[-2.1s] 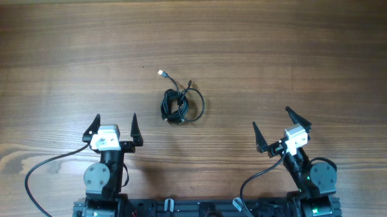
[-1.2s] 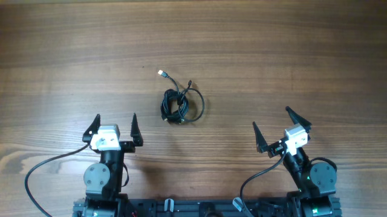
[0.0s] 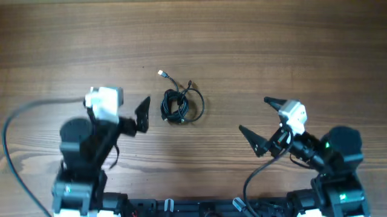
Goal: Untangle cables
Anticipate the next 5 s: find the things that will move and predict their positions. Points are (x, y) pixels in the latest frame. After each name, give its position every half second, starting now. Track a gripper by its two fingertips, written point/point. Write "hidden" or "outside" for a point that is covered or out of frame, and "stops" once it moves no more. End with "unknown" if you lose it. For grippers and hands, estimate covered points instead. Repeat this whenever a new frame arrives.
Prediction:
short black cable: (178, 105) (178, 105) (178, 105) (180, 104) (186, 100) (188, 79) (190, 76) (197, 76) (209, 78) (186, 77) (179, 97)
thin cable with silver plug: (182, 100) (182, 100) (182, 100) (183, 100) (189, 96) (190, 74) (191, 71) (197, 73) (207, 78) (184, 77) (178, 97)
long black cable: (174, 107) (174, 107) (174, 107) (176, 105) (183, 102) (184, 81) (186, 79) (192, 78) (203, 77) (181, 77) (175, 92)
robot's left gripper: (112, 89)/(147, 98) (157, 67)/(186, 79) (150, 105)/(167, 99) (159, 100)/(172, 96) (175, 102)/(175, 102) (173, 87)/(173, 87) (185, 90)/(185, 89) (190, 85)/(190, 85) (183, 69)/(183, 69) (143, 57)/(143, 57) (195, 94)/(196, 93)
robot's right gripper: (241, 127)/(265, 99) (234, 96)/(254, 83) (234, 91)/(254, 89) (237, 89)/(258, 89) (235, 86)/(255, 86) (194, 96)/(209, 92) (191, 90)/(198, 90) (213, 79)/(215, 79) (226, 89)/(228, 90) (241, 99)/(241, 99) (249, 74)/(250, 74)

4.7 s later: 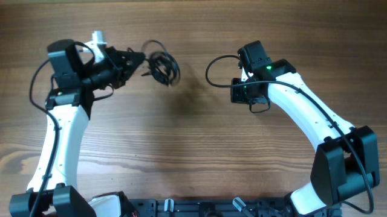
short black cable: (162, 66) (191, 117) (191, 117) (193, 117) (184, 116) (174, 115) (166, 115) (164, 118) (164, 116) (177, 98) (197, 74)
thin cable with silver plug: (161, 64) (190, 119) (190, 119) (191, 119) (183, 120) (174, 120) (167, 121) (166, 122) (166, 121) (178, 102) (198, 77)
long black cable: (158, 66) (186, 108) (186, 108) (188, 108) (179, 110) (170, 111) (160, 112) (151, 110) (151, 111) (168, 96) (195, 72)
robot's left gripper: (144, 56)/(144, 56) (177, 101)/(200, 88) (174, 99)/(194, 100) (181, 107)/(193, 110) (183, 97)/(183, 97) (170, 91)/(171, 90) (117, 102)/(135, 77) (92, 111)/(107, 83) (92, 112)/(107, 84) (103, 105)/(119, 85) (168, 89)/(183, 78)
robot's right gripper: (238, 98)/(239, 98) (241, 77)/(250, 78) (232, 80)/(245, 81) (231, 80)/(245, 81) (231, 79)/(246, 80) (196, 91)/(209, 87) (177, 101)/(190, 94) (152, 132)/(161, 123) (154, 124)/(158, 120) (182, 73)/(182, 73) (198, 68)/(198, 68)

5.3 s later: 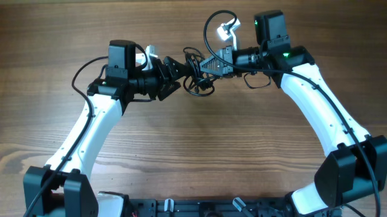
short black cable: (197, 74) (199, 76) (203, 87) (210, 86) (217, 92) (221, 98) (207, 98) (207, 99) (208, 96) (209, 86) (209, 72)
thin cable with silver plug: (198, 76) (201, 80) (201, 91) (207, 89) (212, 97) (214, 104) (202, 108) (202, 108) (202, 107) (202, 100) (203, 90)
long black cable: (195, 71) (193, 77) (187, 94) (182, 88) (183, 98) (182, 108) (172, 109) (176, 109) (180, 103) (187, 91) (196, 79)
robot's left gripper: (181, 84)/(190, 70) (203, 84)/(204, 84) (172, 103)/(173, 103) (149, 78)/(149, 78) (101, 69)/(101, 69) (123, 105)/(123, 105) (105, 98)/(125, 80) (178, 108)/(193, 101) (200, 102)/(203, 100) (205, 82)/(205, 82) (206, 76)/(206, 76)
robot's right gripper: (198, 68)/(199, 68) (199, 67)/(199, 68) (230, 81)/(231, 81) (248, 84)/(249, 84) (252, 98)/(253, 98) (287, 85)/(287, 86) (275, 67)/(289, 74) (248, 70)/(264, 72) (248, 70)/(264, 72) (230, 76)/(243, 77) (213, 67)/(227, 71)

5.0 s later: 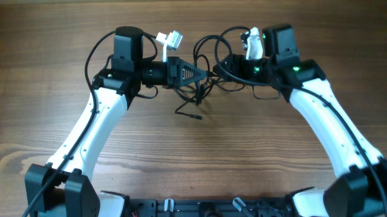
short black cable: (208, 72) (218, 71) (239, 64) (235, 77) (229, 84) (230, 84) (230, 84) (215, 76) (190, 61) (168, 48) (166, 48)
thin cable with silver plug: (202, 90) (213, 90) (236, 88) (242, 97) (247, 104) (249, 106) (249, 106) (229, 110) (197, 117) (168, 124) (168, 126)
long black cable: (196, 80) (199, 70) (192, 60) (200, 91) (201, 100) (203, 101) (203, 101) (192, 105) (173, 110) (158, 115) (160, 118)
robot's left gripper: (205, 75)/(205, 75) (188, 55)/(188, 55) (131, 50)/(131, 50) (152, 84)/(153, 83) (147, 86)/(171, 76) (206, 83)/(226, 80) (227, 90)/(238, 89) (227, 92)/(227, 92) (178, 35)/(178, 35) (161, 29)/(161, 29) (155, 22)/(155, 21)
robot's right gripper: (214, 69)/(228, 72) (246, 69)/(247, 69) (269, 63)/(269, 63) (239, 79)/(258, 85) (255, 68)/(280, 78) (256, 68)/(282, 78) (256, 68)/(282, 78) (256, 68)/(282, 77) (250, 71)/(272, 77) (221, 77)/(233, 75) (180, 71)/(181, 51)

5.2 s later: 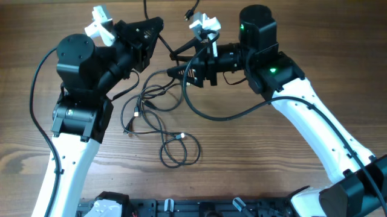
short black cable: (166, 48) (179, 65) (193, 66) (207, 56) (213, 53) (215, 50) (232, 45) (286, 45) (340, 45) (368, 47) (356, 54)
thin cable with silver plug: (168, 127) (170, 126) (175, 125) (182, 125) (187, 127) (187, 128) (185, 129) (185, 128) stops
robot's left gripper: (160, 20)/(160, 20) (158, 50)/(164, 23) (142, 96)/(161, 72) (156, 88)/(179, 83) (192, 81)/(207, 89) (200, 105)/(213, 97) (191, 100)/(191, 99) (194, 100)/(194, 100) (199, 104)/(199, 104) stops
robot's right gripper: (168, 73)/(170, 57) (182, 58)/(182, 58) (193, 29)/(193, 29) (230, 19)/(230, 19) (230, 23)/(230, 23) (230, 24)/(230, 24) outside (287, 6)/(287, 6) outside (370, 18)/(384, 40) outside/(379, 23)

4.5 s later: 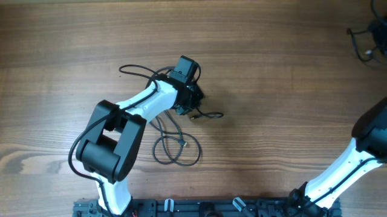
short black cable: (369, 47) (357, 54) (345, 61) stops
thin cable with silver plug: (184, 127) (185, 125) (186, 124) (186, 124) (186, 124) (186, 124) (185, 125) (207, 100) (285, 60) (347, 69) (357, 89)
robot's left gripper: (199, 104)/(199, 104) (199, 104)/(199, 104) (188, 83)/(211, 74) (115, 93)/(136, 72) (91, 99)/(110, 76) stops
robot's right gripper: (372, 19)/(384, 38) (374, 0)/(381, 29) (282, 17)/(302, 34) (214, 63)/(239, 64) (176, 121)/(190, 117) (172, 119)/(182, 118) (172, 123)/(172, 123) (200, 72)/(200, 72) (313, 22)/(313, 22) (385, 53)/(385, 53) (362, 13)/(374, 39)

